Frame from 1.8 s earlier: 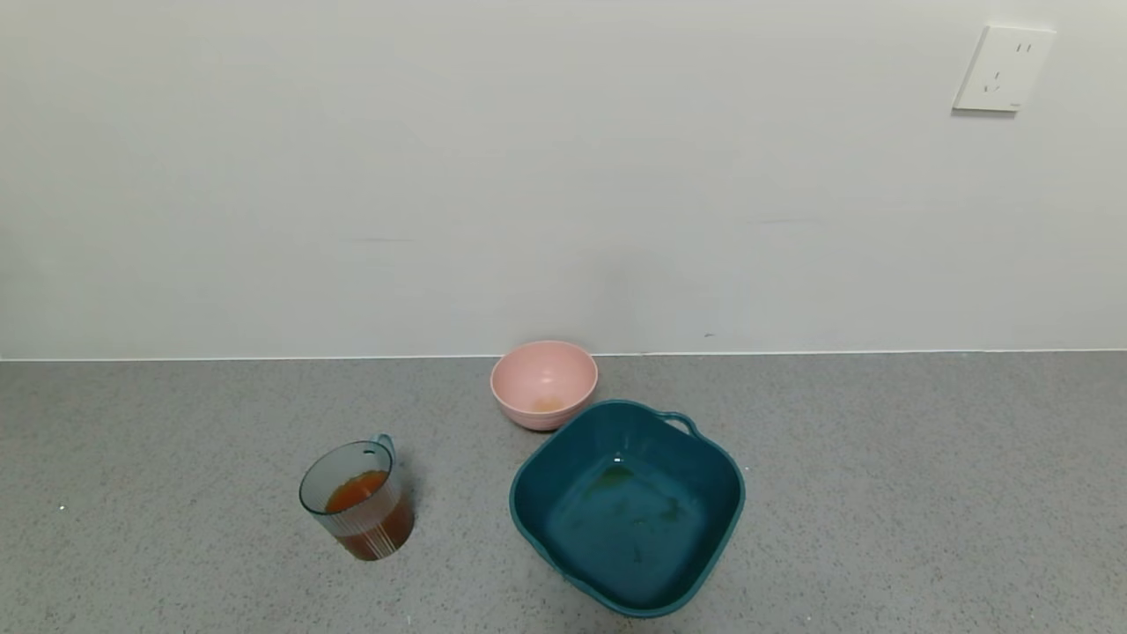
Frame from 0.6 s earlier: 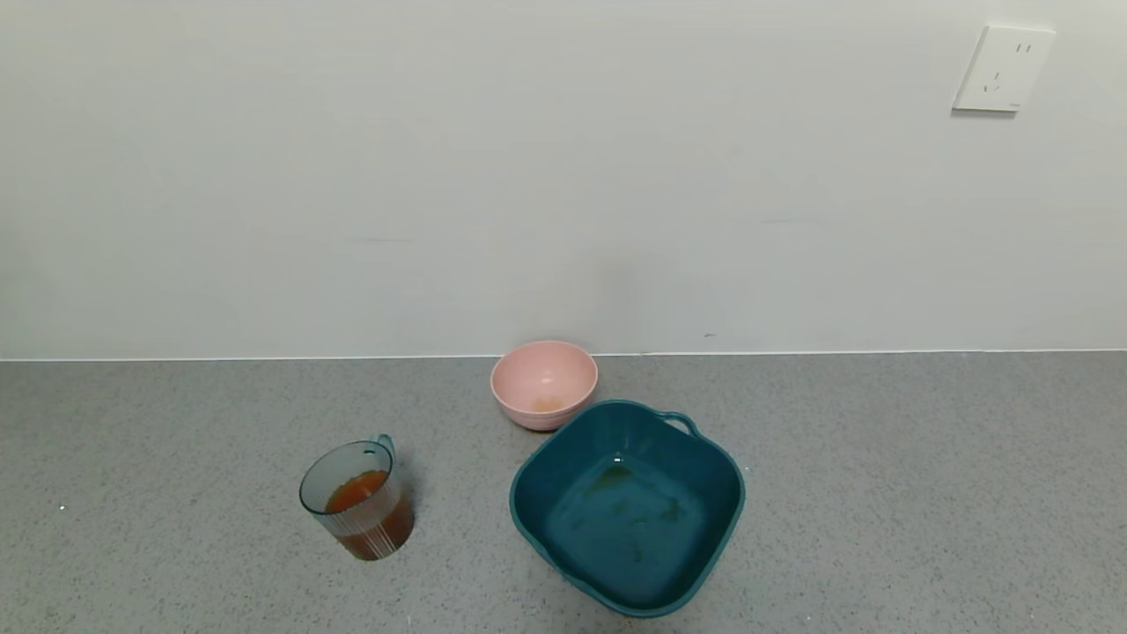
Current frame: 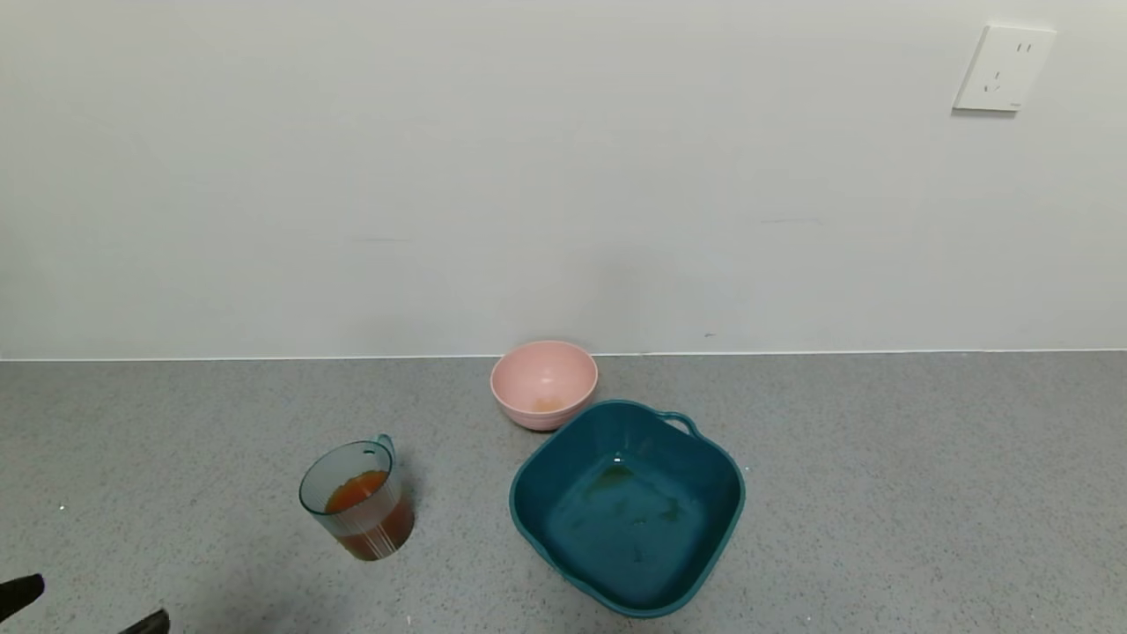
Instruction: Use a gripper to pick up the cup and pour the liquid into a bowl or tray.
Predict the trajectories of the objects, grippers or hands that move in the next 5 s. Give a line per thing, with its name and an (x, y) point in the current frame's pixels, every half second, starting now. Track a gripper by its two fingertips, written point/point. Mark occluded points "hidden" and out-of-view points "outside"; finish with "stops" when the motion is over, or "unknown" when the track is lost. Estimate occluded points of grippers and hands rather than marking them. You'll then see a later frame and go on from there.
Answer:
clear blue ribbed cup: (357, 500) (357, 500) (357, 500) (358, 500) (359, 496) (361, 492) (364, 489) (366, 486) (369, 482) (373, 478) (370, 470)
robot's left gripper: (32, 576)/(160, 602) (156, 546)/(265, 570) (237, 543)/(329, 565) (296, 514)/(377, 534) (331, 498)/(406, 517) (334, 502)/(409, 520) (332, 495)/(408, 512) (338, 468)/(413, 484) (340, 492)/(414, 510) (347, 497)/(406, 512) (347, 490)/(400, 502)

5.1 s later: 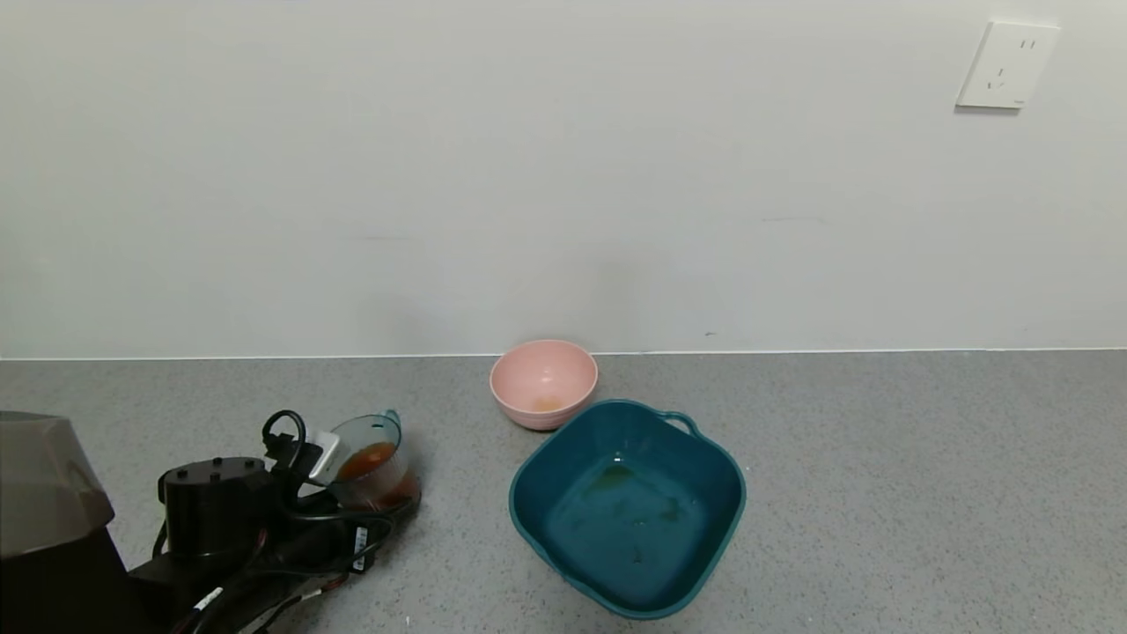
clear blue ribbed cup: (370, 468) (362, 449) (354, 380) (405, 364) (479, 387) (517, 411) (540, 410) (545, 404) (540, 403) (531, 402) (522, 398)
robot's left gripper: (346, 489)/(399, 501) (338, 471)/(391, 486) (323, 399)/(379, 426) (363, 378)/(418, 420) (430, 389)/(481, 440) (466, 402)/(508, 458) (482, 391)/(509, 454) (482, 370)/(494, 435) (472, 351)/(472, 418) (465, 339)/(454, 407) (460, 327)/(435, 393)

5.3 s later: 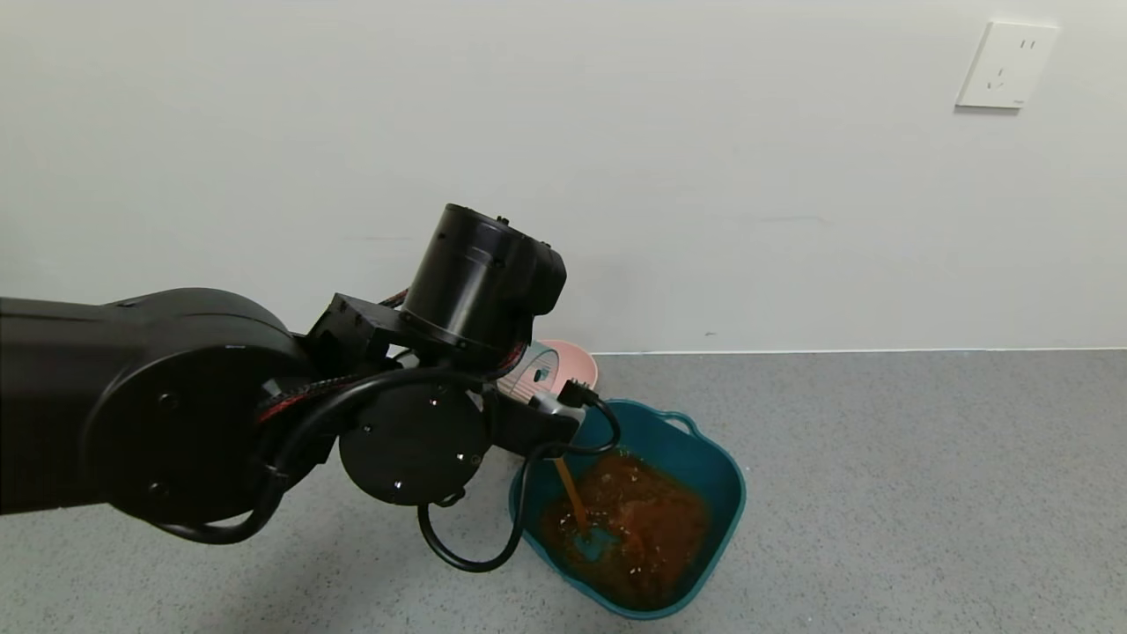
clear blue ribbed cup: (518, 396) (510, 391) (470, 345) (401, 340) (332, 336) (269, 333) (297, 359) (310, 410) (318, 458) (337, 486) (349, 505)
robot's left gripper: (463, 308)/(429, 373) (469, 304)/(433, 369) (425, 261)/(402, 338) (298, 243)/(329, 333) (180, 303)/(272, 373) (202, 354)/(306, 397) (252, 373)/(351, 393) (264, 454)/(355, 461) (279, 495)/(362, 494) (296, 526)/(373, 526) (308, 542)/(382, 543)

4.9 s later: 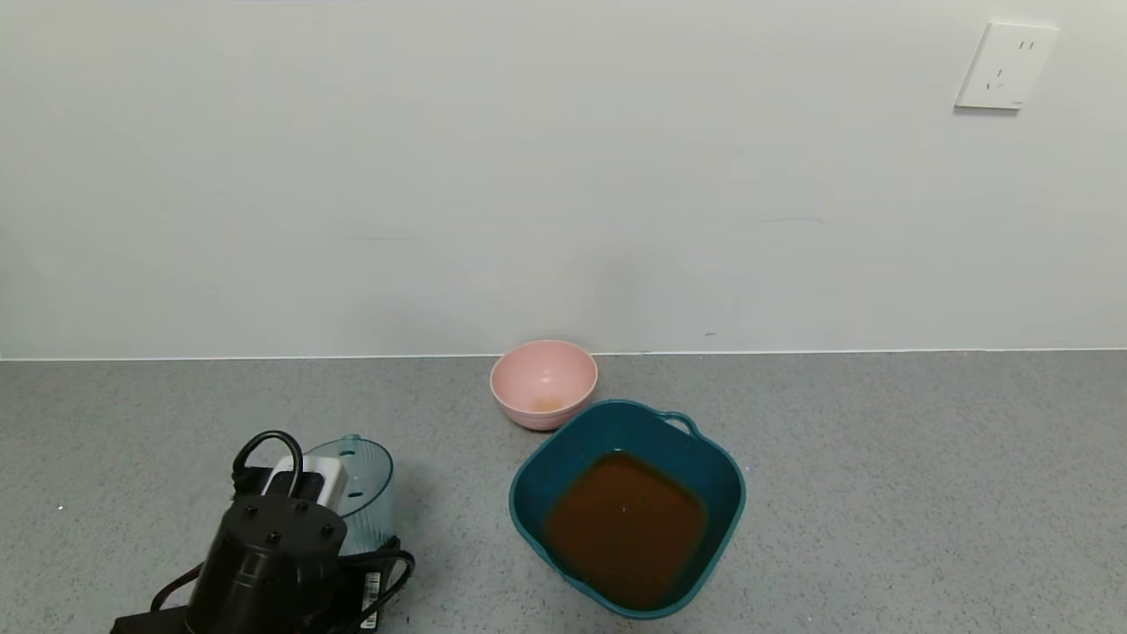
clear blue ribbed cup: (345, 502) (359, 513) (373, 523) (373, 525) (371, 525) (370, 526) (364, 535) (356, 541) (353, 543) (348, 550) (345, 553)
robot's left gripper: (305, 538)/(380, 538) (324, 547)/(395, 548) (336, 562)/(403, 564) (331, 558)/(400, 560) (329, 555)/(398, 556) (330, 560)/(398, 561) (322, 562)/(406, 564) (314, 561)/(409, 562) (296, 538)/(399, 548) (247, 536)/(362, 556) (184, 525)/(316, 541)

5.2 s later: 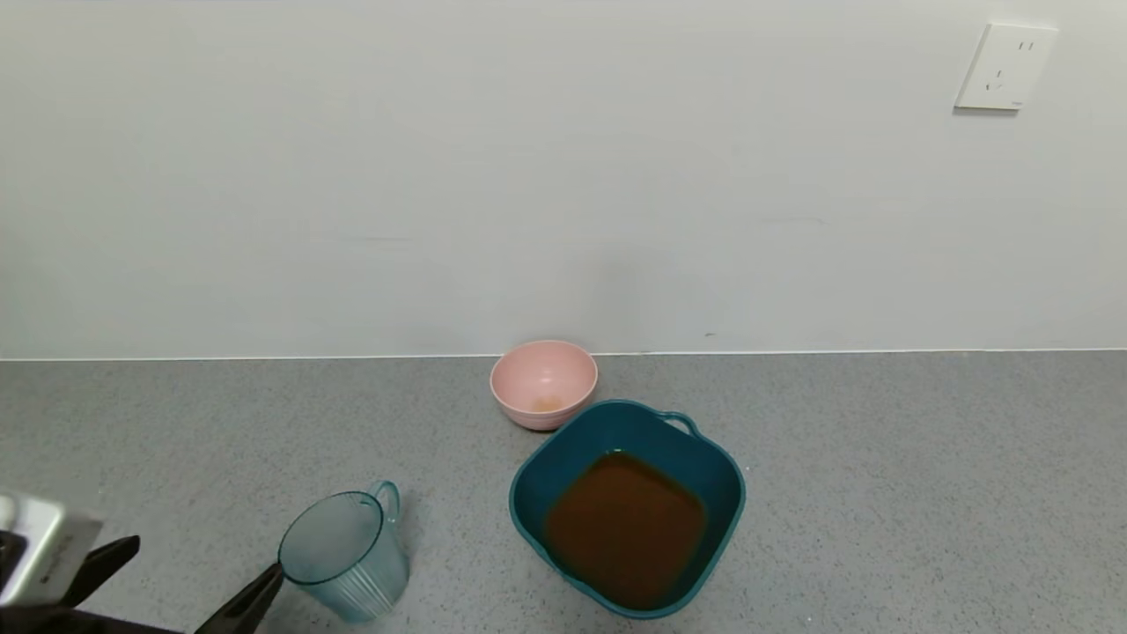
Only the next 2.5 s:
robot's left gripper: (121, 542)/(264, 561) outside/(47, 613) outside outside outside outside

